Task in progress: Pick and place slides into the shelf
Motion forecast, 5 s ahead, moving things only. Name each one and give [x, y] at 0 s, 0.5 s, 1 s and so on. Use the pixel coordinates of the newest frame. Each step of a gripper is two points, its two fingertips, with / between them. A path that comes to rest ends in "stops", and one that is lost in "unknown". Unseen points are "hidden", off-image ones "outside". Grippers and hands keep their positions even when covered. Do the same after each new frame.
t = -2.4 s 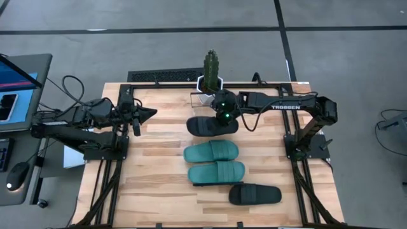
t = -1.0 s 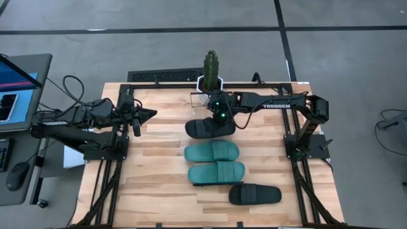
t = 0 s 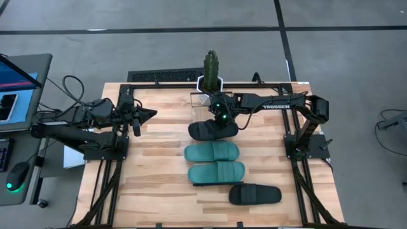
robot's right gripper: [209, 133]/[210, 133] [209, 133]/[210, 133] [209, 133]/[210, 132] [208, 133]/[210, 132] [208, 133]/[212, 131] [209, 133]/[214, 130] [213, 126]/[218, 123] [244, 101]/[247, 97] [269, 121]/[269, 113] [283, 143]/[283, 136] [289, 160]/[288, 152]

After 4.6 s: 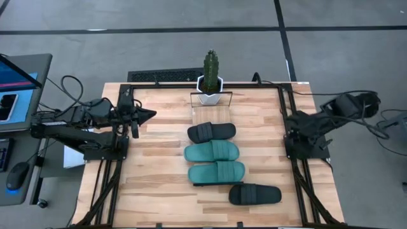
black slide sandal: [255, 195] [255, 195] [255, 195] [255, 195] [255, 195] [256, 194] [261, 191] [264, 180] [258, 158] [252, 137] [235, 119]
robot's right gripper: [287, 146]/[287, 139] [288, 167]/[286, 159] [276, 189]/[277, 183] [273, 188]/[277, 183] [273, 195]/[278, 189] [276, 192]/[276, 191] [281, 188]/[281, 188] [296, 176]/[297, 176] [303, 161]/[303, 161] [281, 139]/[281, 139] [256, 112]/[256, 112]

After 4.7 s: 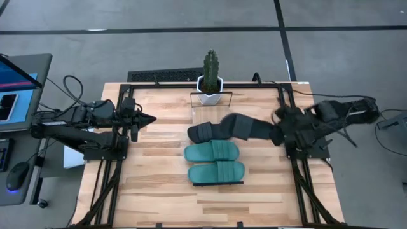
black slide sandal: [249, 128] [226, 113] [213, 107] [209, 107] [210, 107] [211, 108] [211, 112] stops
robot's right gripper: [272, 129]/[272, 129] [246, 103]/[246, 103] [232, 100]/[232, 100] [228, 99]/[228, 99] [230, 100]/[230, 100] [231, 99]/[231, 99] [231, 106]/[231, 106] [229, 105]/[229, 105] [231, 105]/[231, 105] [231, 106]/[231, 105] [229, 110]/[229, 110]

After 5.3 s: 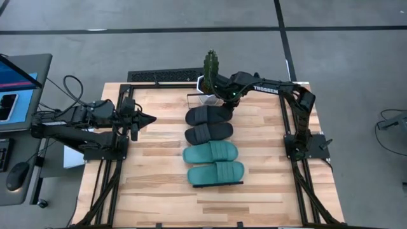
robot's left gripper: [157, 119]/[157, 119] [157, 119]/[157, 119] [153, 114]/[153, 114] [122, 107]/[122, 107] [141, 122]/[141, 122] [150, 135]/[150, 135] [154, 135]/[154, 135] [156, 128]/[156, 128] stops
robot's right gripper: [227, 111]/[229, 109] [227, 113]/[232, 107] [228, 92]/[232, 85] [262, 84]/[264, 75] [262, 114]/[261, 106] [267, 128]/[266, 119] [261, 131]/[260, 123] [254, 131]/[254, 123] stops

